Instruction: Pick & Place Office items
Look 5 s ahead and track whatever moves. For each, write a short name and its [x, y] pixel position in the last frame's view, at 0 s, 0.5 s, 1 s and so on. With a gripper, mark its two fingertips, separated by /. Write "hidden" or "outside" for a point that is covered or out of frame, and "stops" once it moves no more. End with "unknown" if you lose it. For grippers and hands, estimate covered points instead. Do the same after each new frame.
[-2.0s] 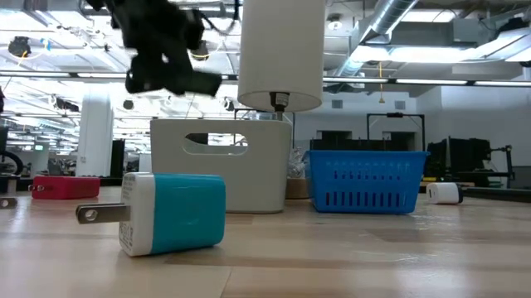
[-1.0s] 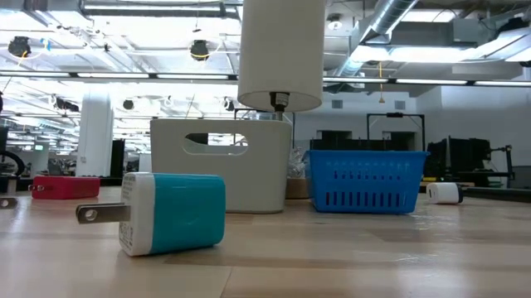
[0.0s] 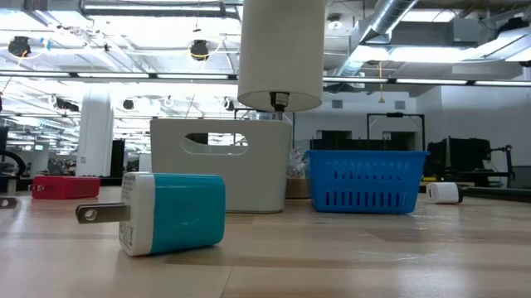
black charger: hidden hidden hidden hidden hidden hidden [371, 12] [361, 56] [348, 111] [344, 128] [343, 136]
robot's left gripper: outside outside outside outside outside outside outside outside [159, 1]/outside outside [165, 1]/outside
robot's right gripper: outside outside outside outside outside outside outside [368, 40]/[373, 45] [363, 97]/[370, 102] [367, 110]/[374, 117] [361, 115]/[369, 124]

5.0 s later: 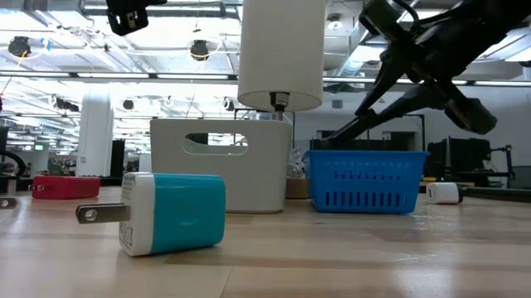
robot's left gripper: [165, 1]/outside [169, 7]/outside [141, 29]/outside [18, 17]/outside outside outside outside outside outside [147, 6]/outside outside
robot's right gripper: [361, 115]/[369, 124] [354, 114]/[367, 128] [347, 82]/[363, 104] [348, 2]/[357, 31] outside/[353, 22] outside/[352, 17] outside/[352, 17] outside/[349, 17] outside outside outside

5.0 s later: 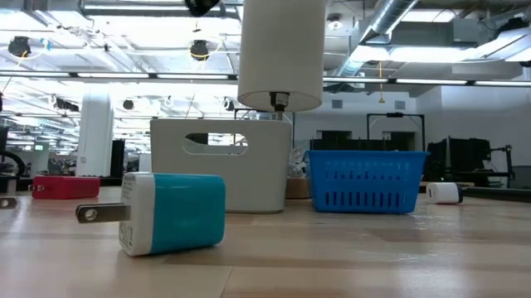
red charger: hidden hidden hidden hidden hidden hidden hidden [377, 50] [369, 87] [370, 133] [376, 147]
robot's left gripper: outside outside outside outside outside outside outside [168, 4]/outside [171, 14]/outside [169, 21]/outside [170, 21]/outside
robot's right gripper: outside outside outside outside outside outside outside [363, 18]/[363, 27] [362, 85]/[367, 90] [355, 132]/[362, 135] [361, 145]/[368, 146]

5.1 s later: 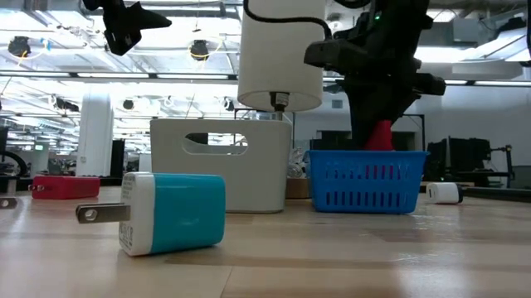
red charger: [377, 150] [353, 159] [350, 166] [348, 171] stops
red charger: [66, 187] [66, 187] [66, 187] [66, 187] [66, 187] [66, 187] [82, 182] [87, 180] [108, 153] [162, 79] [221, 81]
robot's left gripper: [170, 21]/outside [170, 22]/outside [161, 40]/[157, 15] [95, 113]/[101, 97] [31, 150]/[73, 137] [55, 174]/[99, 168] [50, 193]/[85, 196] [70, 196]/[99, 195] [97, 177]/[109, 174] [150, 73]/[156, 55] [218, 96]/[226, 82]
robot's right gripper: [361, 145]/[367, 146] [338, 135]/[367, 141] [339, 77]/[367, 93] [384, 69]/[413, 82] [385, 65]/[415, 79] [395, 56]/[423, 70] [397, 47]/[424, 62] stops

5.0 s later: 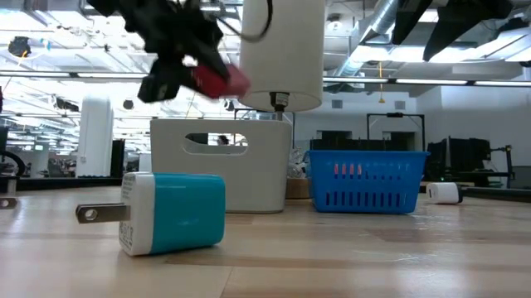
red charger: [221, 81] [220, 103] [229, 162] hidden hidden hidden hidden hidden hidden hidden hidden
robot's left gripper: [218, 96]/[226, 82] [216, 122]/[225, 111] [213, 123]/[233, 102] [173, 109]/[187, 102] [189, 131]/[202, 122] [210, 136]/[220, 125] [201, 151]/[223, 132] [202, 176]/[227, 160] [196, 191]/[223, 176] [204, 187]/[214, 181] [175, 143]/[185, 137]
robot's right gripper: [398, 44]/[425, 60] [402, 42]/[428, 57] [401, 42]/[428, 57] [402, 43]/[429, 58] [402, 44]/[430, 58] [404, 42]/[433, 57] [416, 34]/[446, 51] [421, 22]/[451, 41] [428, 16]/[459, 37] [429, 18]/[460, 38] [425, 15]/[455, 35]

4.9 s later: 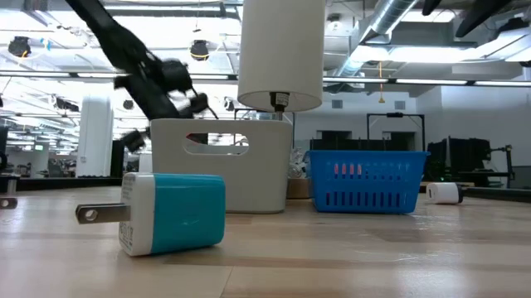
red charger: hidden [144, 81] [180, 84] [218, 105] [226, 138] [228, 153] [229, 160] hidden hidden hidden hidden
robot's left gripper: [187, 154]/[197, 148] [149, 93]/[158, 85] [176, 81]/[180, 70] [225, 108]/[229, 100] [232, 134]/[237, 131] [234, 149]/[240, 146] [233, 151]/[242, 146] [216, 81]/[222, 63] [108, 56]/[89, 24] outside outside
robot's right gripper: [428, 16]/[459, 36] [418, 17]/[447, 36] [410, 13]/[439, 34] [407, 5]/[437, 29] [402, 7]/[431, 30] [400, 8]/[429, 30] [400, 7]/[428, 30] [399, 6]/[427, 30] [397, 5]/[424, 29] [397, 3]/[425, 28] [403, 3]/[432, 28]

